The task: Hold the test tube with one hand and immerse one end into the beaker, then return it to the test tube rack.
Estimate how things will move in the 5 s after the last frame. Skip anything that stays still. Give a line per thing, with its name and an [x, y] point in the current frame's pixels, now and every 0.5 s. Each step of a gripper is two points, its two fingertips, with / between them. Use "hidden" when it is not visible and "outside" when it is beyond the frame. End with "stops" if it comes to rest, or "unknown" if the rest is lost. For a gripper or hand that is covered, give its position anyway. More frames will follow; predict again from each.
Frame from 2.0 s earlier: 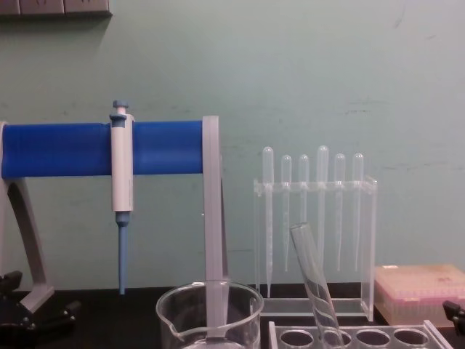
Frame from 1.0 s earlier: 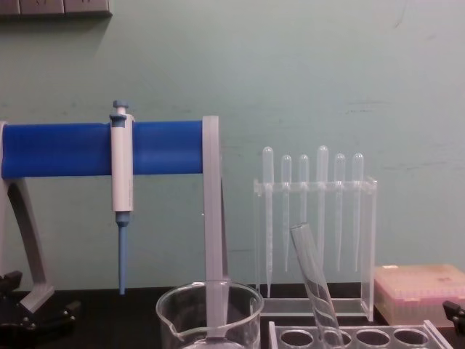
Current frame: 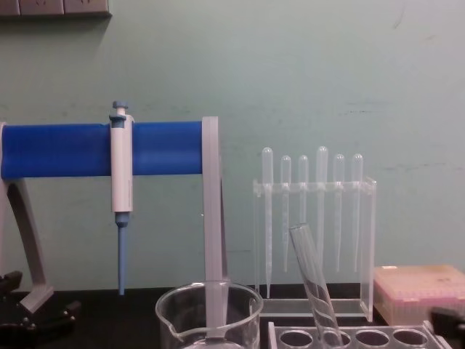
glass test tube: [326, 318] [326, 318] [326, 318] [326, 318] [330, 317] [335, 272] [339, 240] stops
robot's right gripper: [440, 325]/outside [324, 327]/[363, 279] [282, 303]/[322, 263] [283, 291]/[316, 259] [292, 280]/[308, 266] [303, 228]/[314, 222] [310, 185]/[322, 180] stops

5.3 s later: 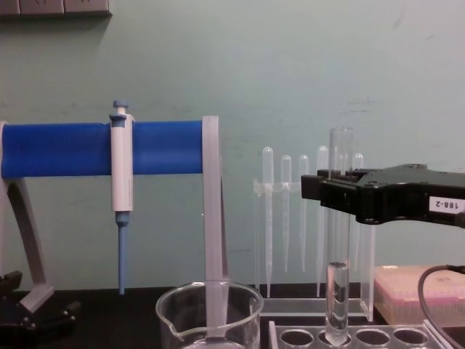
glass test tube: [339, 236] [339, 236] [339, 236] [339, 236] [337, 228] [283, 189] [237, 212] [219, 290] [219, 301] [219, 307] [219, 307]
robot's right gripper: [309, 188]/[321, 183] [309, 188]/[321, 183] [309, 188]/[321, 183] [309, 188]/[321, 183] [309, 188]/[321, 183] [259, 126]/[271, 122] [189, 158]/[203, 153] [191, 247]/[204, 239] [190, 268]/[203, 259] stops

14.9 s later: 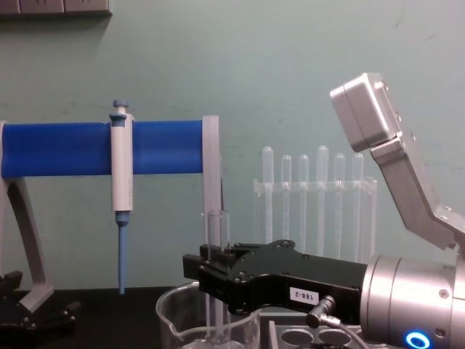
glass test tube: [219, 307] [219, 304] [218, 258] [251, 168] [313, 165] [345, 242] [332, 277] [329, 303] [326, 316] [325, 320] [325, 320]
robot's right gripper: [191, 266]/[203, 257] [191, 266]/[203, 257] [189, 218]/[202, 211] [207, 98]/[220, 94] [299, 133]/[311, 127] [313, 199]/[325, 192] [298, 232]/[309, 224] [294, 266]/[305, 257] [294, 286]/[321, 261] [425, 280]/outside outside

